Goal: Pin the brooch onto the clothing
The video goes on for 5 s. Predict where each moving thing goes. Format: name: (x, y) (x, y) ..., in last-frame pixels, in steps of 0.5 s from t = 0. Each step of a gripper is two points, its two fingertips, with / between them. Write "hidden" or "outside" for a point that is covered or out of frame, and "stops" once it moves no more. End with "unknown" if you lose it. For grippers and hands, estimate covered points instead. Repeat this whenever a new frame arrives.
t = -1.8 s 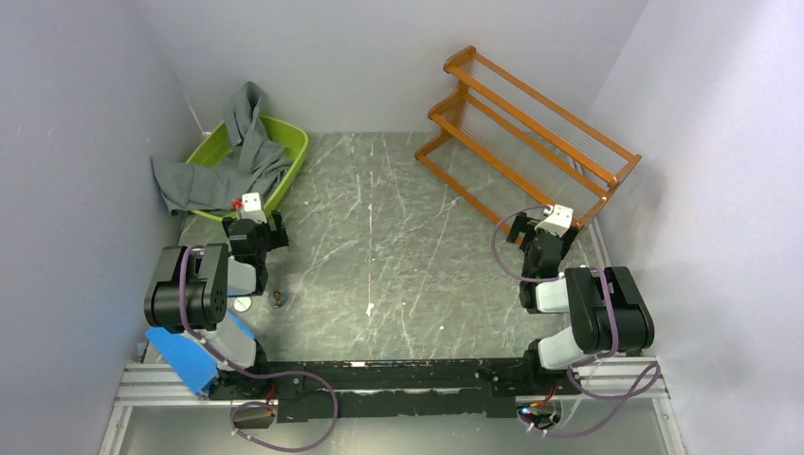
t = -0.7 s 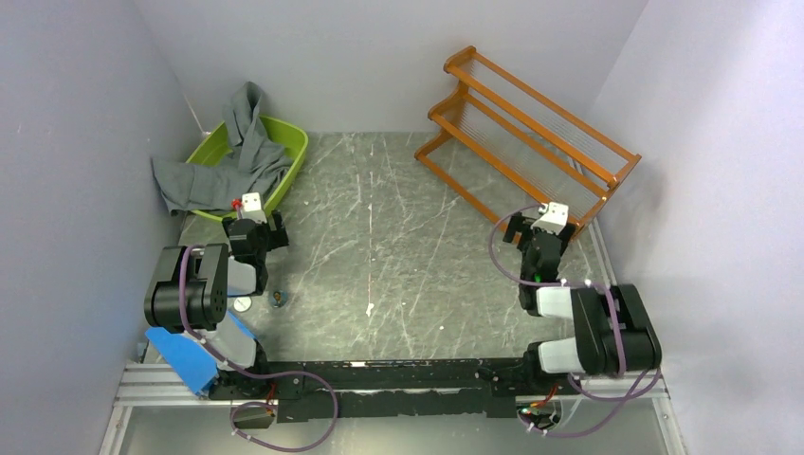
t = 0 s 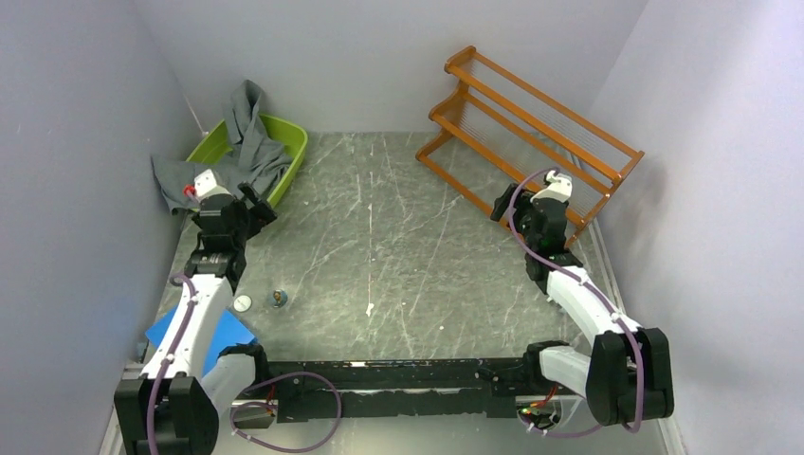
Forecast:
grey button-up shirt: (234, 158) (235, 158) (235, 158) (236, 158) (236, 158) (239, 156) (282, 156) (407, 211) (460, 268) (455, 272) (452, 274)
robot's left gripper: (237, 223)/(267, 204) (249, 239)/(277, 217) (256, 205)/(281, 184) (238, 200)/(256, 176) (251, 199)/(262, 181) (255, 179)/(256, 178) (301, 102)/(301, 102) (438, 131)/(438, 131) (370, 220)/(402, 217) (301, 281)/(331, 262) (275, 318)/(293, 294)
robot's right gripper: (498, 199)/(530, 210) (504, 205)/(532, 224) (488, 220)/(513, 239) (486, 219)/(509, 235) (482, 217)/(505, 231) (480, 210)/(504, 222) (478, 205)/(501, 218) (488, 183)/(514, 195) (483, 195)/(509, 207) (469, 222)/(492, 234) (462, 225)/(486, 235)

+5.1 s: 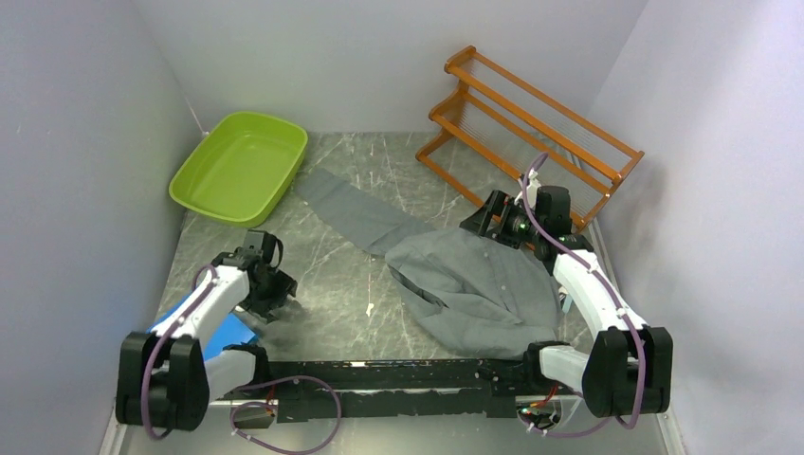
grey button-up shirt: (452, 274) (452, 274) (452, 274) (452, 274) (452, 274) (452, 274) (452, 274) (453, 273) (457, 270) (418, 244) (392, 260)
robot's left gripper: (276, 317)/(292, 297) (277, 310)/(285, 297) (257, 299)/(264, 284) (275, 281)/(295, 254) (343, 259)/(364, 241) (402, 242)/(410, 236) (401, 192)/(402, 192) (375, 288)/(397, 273) (419, 239)/(422, 237) (401, 197)/(401, 197) (355, 325)/(355, 325)
robot's right gripper: (462, 223)/(486, 233) (462, 224)/(486, 234) (462, 224)/(486, 233) (460, 225)/(484, 232) (466, 211)/(493, 218) (469, 214)/(497, 220) (473, 202)/(502, 207) (470, 214)/(498, 220) (470, 215)/(497, 220) (468, 197)/(495, 200) (444, 232)/(469, 235)

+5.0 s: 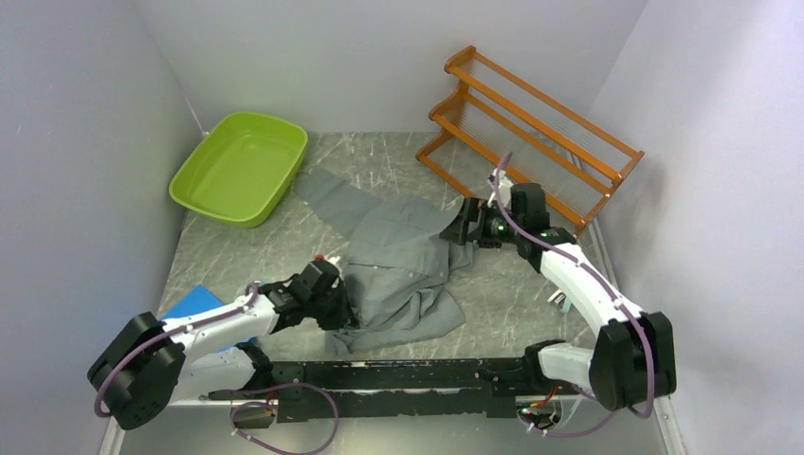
grey button-up shirt: (389, 261) (391, 263) (393, 265) (399, 269) (405, 268) (406, 266) (409, 228) (419, 266) (420, 269) (420, 270) (420, 280)
robot's left gripper: (357, 325)/(357, 325) (378, 322)/(378, 322) (363, 303)/(393, 303) (353, 287)/(378, 278) (373, 295)/(392, 289) (381, 283)/(381, 283) (362, 198)/(362, 198) (338, 260)/(366, 264) (378, 258)/(401, 261) (408, 279)/(409, 279) (415, 331)/(420, 335)
robot's right gripper: (440, 234)/(465, 237) (393, 240)/(421, 230) (434, 263)/(435, 263) (443, 281)/(471, 280) (409, 233)/(441, 228) (416, 232)/(416, 232) (449, 170)/(451, 169) (455, 255)/(484, 250) (431, 233)/(462, 229) (451, 243)/(452, 243) (460, 273)/(474, 272)

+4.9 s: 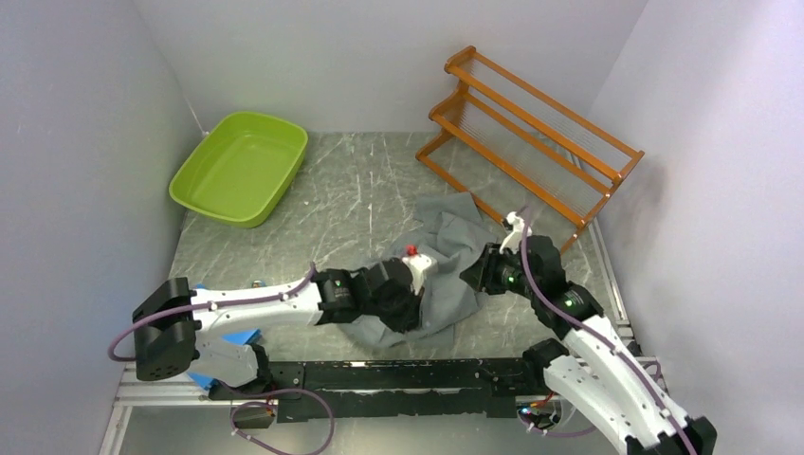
grey button-up shirt: (421, 279) (415, 285) (411, 287) (410, 288) (410, 289) (410, 289) (395, 241) (389, 281) (390, 286) stops
robot's left gripper: (418, 325)/(419, 326) (407, 308)/(434, 329) (367, 260)/(394, 258) (358, 283)/(382, 281) (369, 292)/(376, 292) (359, 274)/(359, 274) (329, 195)/(329, 195) (314, 249)/(314, 249) (331, 268)/(331, 268) (347, 273)/(347, 273) (347, 273)/(347, 273)
robot's right gripper: (461, 273)/(470, 273) (446, 264)/(471, 263) (436, 261)/(465, 257) (426, 249)/(454, 244) (407, 261)/(429, 257) (406, 263)/(407, 263) (436, 186)/(437, 185) (436, 262)/(462, 249) (427, 259)/(453, 245) (402, 243)/(422, 234) (401, 257)/(402, 257)

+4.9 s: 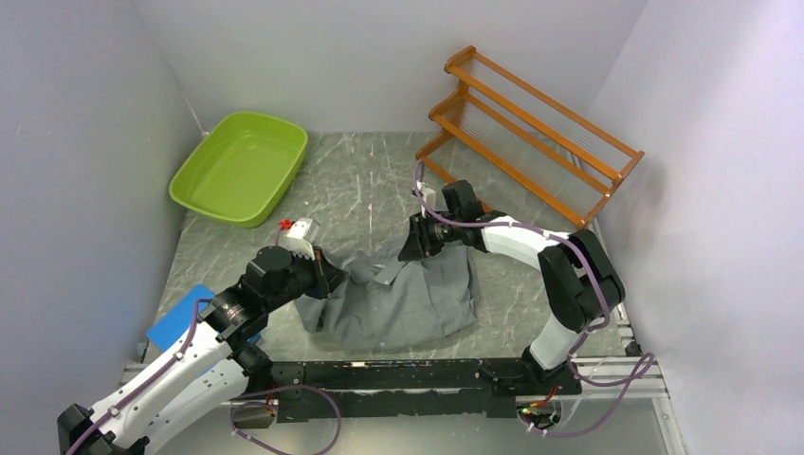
grey button-up shirt: (393, 290) (400, 265) (396, 277) (394, 285) (393, 285) (391, 282) (390, 283) (389, 284) (387, 286) (387, 284) (392, 274)
robot's left gripper: (347, 273)/(347, 273) (341, 260)/(341, 260) (326, 250)/(326, 250) (317, 276)/(317, 276) (315, 280)/(315, 280) (307, 278)/(307, 278) (290, 278)/(290, 278) (293, 280)/(293, 280) (299, 278)/(299, 278) (304, 277)/(304, 277) (306, 250)/(306, 250)
robot's right gripper: (399, 257)/(403, 255) (426, 206)/(426, 206) (442, 244)/(448, 238) (432, 241)/(456, 230) (430, 249)/(449, 247) (452, 239)/(452, 239) (456, 296)/(475, 298) (432, 260)/(455, 257) (426, 297)/(444, 296) (430, 314)/(431, 314) (438, 251)/(444, 248)

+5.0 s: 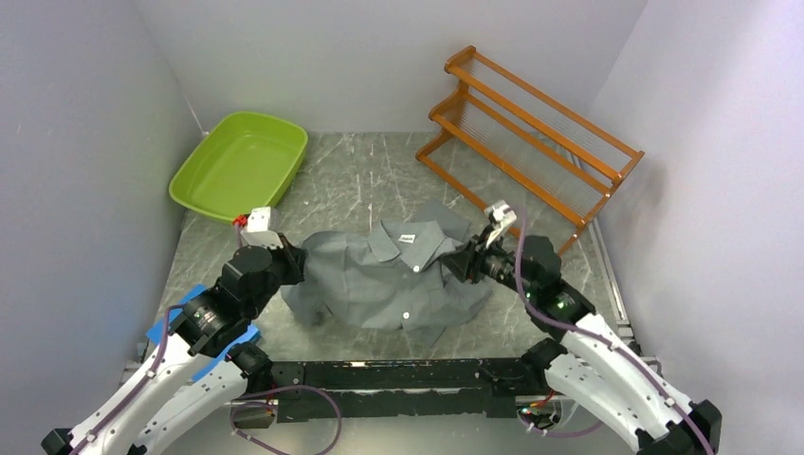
grey button-up shirt: (392, 273) (386, 287) (387, 290) (387, 290) (387, 290) (387, 290) (387, 290) (385, 290) (381, 290) (383, 288) (375, 288)
robot's left gripper: (306, 250)/(306, 250) (297, 278)/(297, 278) (297, 281)/(297, 281) (298, 281)/(298, 281) (297, 279)/(297, 279) (297, 278)/(297, 278) (303, 278)/(303, 278) (307, 279)/(307, 279) (306, 279)/(306, 279) (311, 278)/(311, 278) (291, 278)/(291, 278)
robot's right gripper: (438, 256)/(446, 251) (427, 291)/(449, 280) (404, 251)/(420, 247) (404, 280)/(413, 281) (401, 249)/(402, 249) (404, 264)/(419, 262) (409, 293)/(424, 294) (392, 289)/(402, 292) (391, 259)/(391, 259) (416, 252)/(416, 251) (404, 339)/(413, 319)

